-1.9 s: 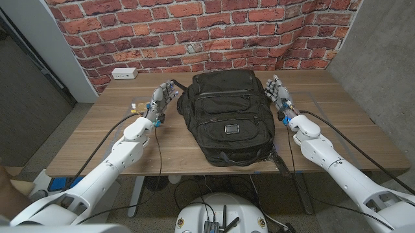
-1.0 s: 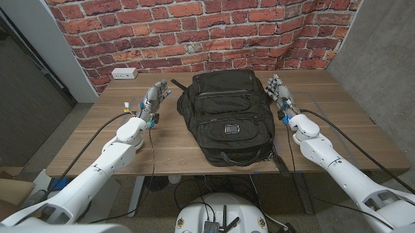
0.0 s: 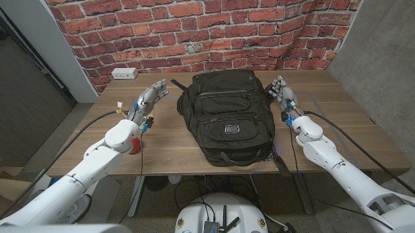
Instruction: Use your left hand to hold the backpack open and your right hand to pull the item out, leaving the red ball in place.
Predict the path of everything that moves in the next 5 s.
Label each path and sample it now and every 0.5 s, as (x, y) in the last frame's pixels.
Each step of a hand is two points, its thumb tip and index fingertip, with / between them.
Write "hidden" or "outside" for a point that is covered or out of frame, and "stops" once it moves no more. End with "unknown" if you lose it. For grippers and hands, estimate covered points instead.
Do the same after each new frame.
left robot hand: (168, 92)/(165, 80) (169, 92)/(169, 79) (173, 89)/(172, 79) (179, 96)/(180, 82) (184, 103)/(187, 84) (189, 110)/(194, 87) (190, 118)/(198, 94) (191, 126)/(202, 101) (193, 134)/(206, 109) (195, 144)/(209, 117) (195, 149)/(211, 124)

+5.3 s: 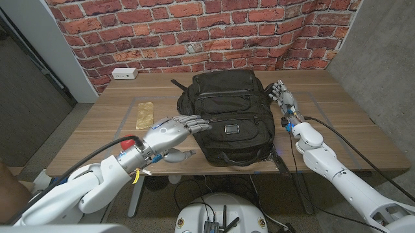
left robot hand: (195, 152)/(211, 127) (195, 155)/(213, 130) (197, 155)/(214, 132) (199, 154)/(215, 133) (201, 152)/(216, 133) (203, 150)/(216, 133) (202, 147)/(214, 132) (201, 143)/(211, 132) (201, 138)/(208, 131) (201, 130)/(206, 124) (202, 122)/(208, 116)

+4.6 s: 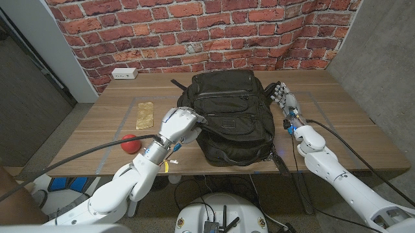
left robot hand: (201, 128)/(206, 122) (202, 120)/(208, 115) (204, 112)/(209, 107) (205, 104)/(210, 99) (207, 97)/(212, 92) (209, 91)/(214, 86) (210, 85)/(214, 80) (210, 80)/(213, 74) (209, 76)/(210, 69) (207, 72)/(207, 66) (206, 69)/(204, 62)
right robot hand: (271, 96)/(283, 83) (273, 95)/(284, 81) (273, 95)/(284, 81) (274, 96)/(283, 81) (274, 96)/(283, 82) (275, 96)/(283, 82) (277, 97)/(284, 83) (278, 98)/(285, 84) (280, 99)/(285, 85) stops

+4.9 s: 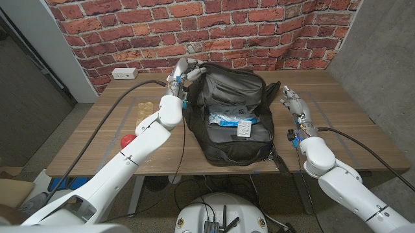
left robot hand: (206, 69)/(204, 63) (207, 67)/(204, 61) (208, 64)/(204, 59) (210, 62)/(205, 57) (211, 60)/(207, 55) (213, 60)/(209, 55) (214, 60)/(209, 56) (213, 61)/(208, 58) (212, 61)/(207, 58) stops
right robot hand: (281, 100)/(285, 87) (281, 98)/(286, 89) (281, 95)/(286, 92) (278, 96)/(285, 94) (273, 99)/(282, 96) (266, 103)/(276, 99) (256, 107)/(268, 101) (246, 111)/(259, 101) (238, 117)/(248, 102) (236, 122)/(245, 102) (235, 124)/(241, 102)

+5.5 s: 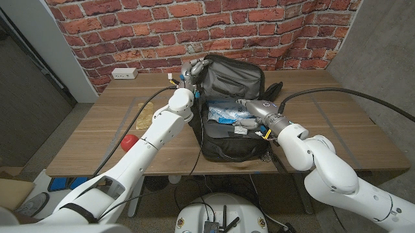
right robot hand: (233, 124)/(237, 101) (233, 125)/(235, 102) (233, 126)/(234, 104) (234, 128)/(235, 106) (234, 130)/(236, 108) (235, 131)/(236, 111) stops

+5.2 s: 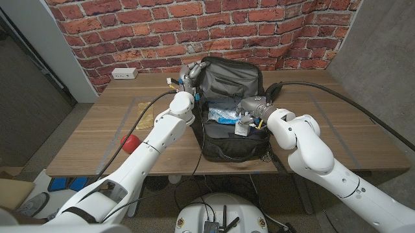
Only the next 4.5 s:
right robot hand: (237, 124)/(237, 113) (236, 125)/(237, 112) (236, 127)/(237, 110) (236, 129)/(238, 110) (238, 132)/(239, 111) stops

